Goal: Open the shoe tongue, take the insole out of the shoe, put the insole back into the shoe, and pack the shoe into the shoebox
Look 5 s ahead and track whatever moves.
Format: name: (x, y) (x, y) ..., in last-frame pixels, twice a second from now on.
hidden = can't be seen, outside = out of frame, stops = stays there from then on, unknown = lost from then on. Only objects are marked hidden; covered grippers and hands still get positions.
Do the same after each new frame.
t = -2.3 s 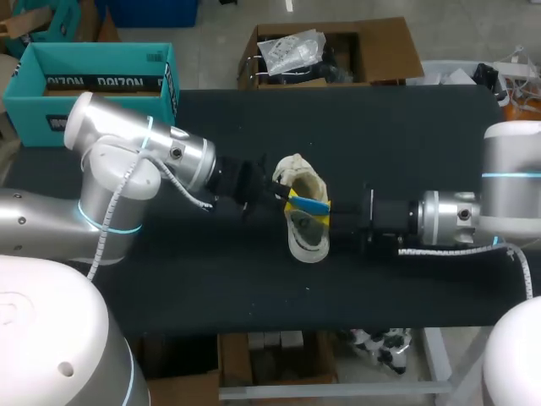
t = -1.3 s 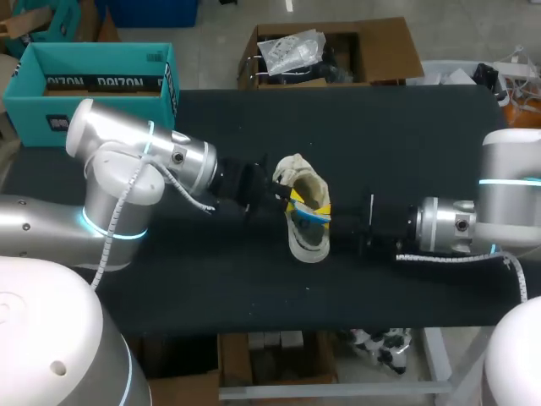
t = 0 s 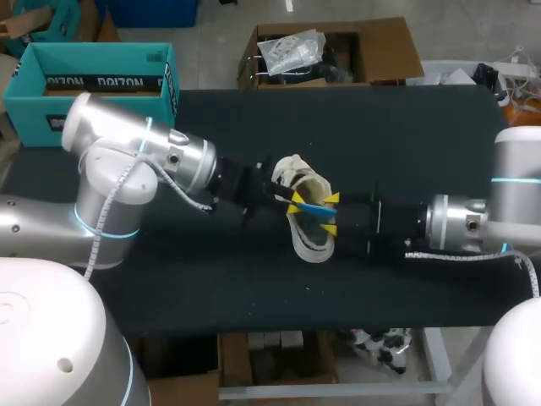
robot's right gripper: (327, 215) (326, 217) (321, 217) stops

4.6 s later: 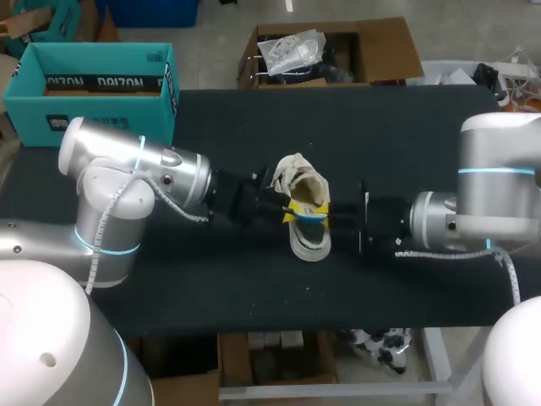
robot's left gripper: (295, 210) (297, 212) (297, 208) (300, 206) (291, 197) (268, 185) (262, 179) (256, 169) (258, 168) (256, 181) (264, 188)
robot's right gripper: (321, 216) (321, 221) (322, 220) (322, 217) (324, 227) (321, 230) (318, 222) (301, 226) (306, 236) (305, 222) (331, 214)

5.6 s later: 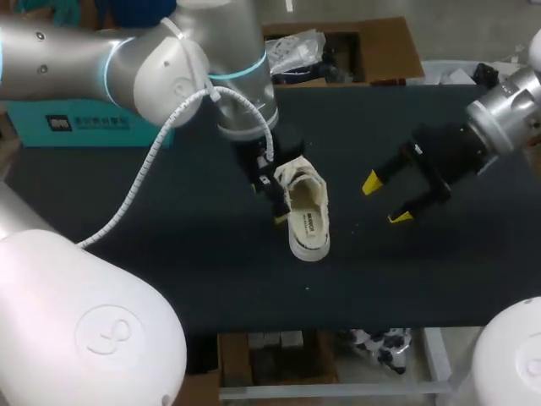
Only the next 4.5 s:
canvas sneaker with white laces: (303, 206) (303, 206) (303, 206) (303, 206) (304, 206) (302, 191) (292, 167) (254, 93) (165, 27) (120, 35)
blue and beige insole: (304, 211) (304, 211) (304, 211) (304, 211) (305, 210) (302, 196) (290, 173) (251, 99) (162, 33) (118, 41)
robot's left gripper: (271, 199) (281, 205) (279, 206) (287, 199) (285, 200) (288, 180) (275, 151) (234, 68) (156, 2) (105, 4)
robot's right gripper: (384, 204) (394, 195) (401, 193) (397, 191) (408, 191) (410, 193) (421, 188) (428, 191) (429, 192) (406, 185)

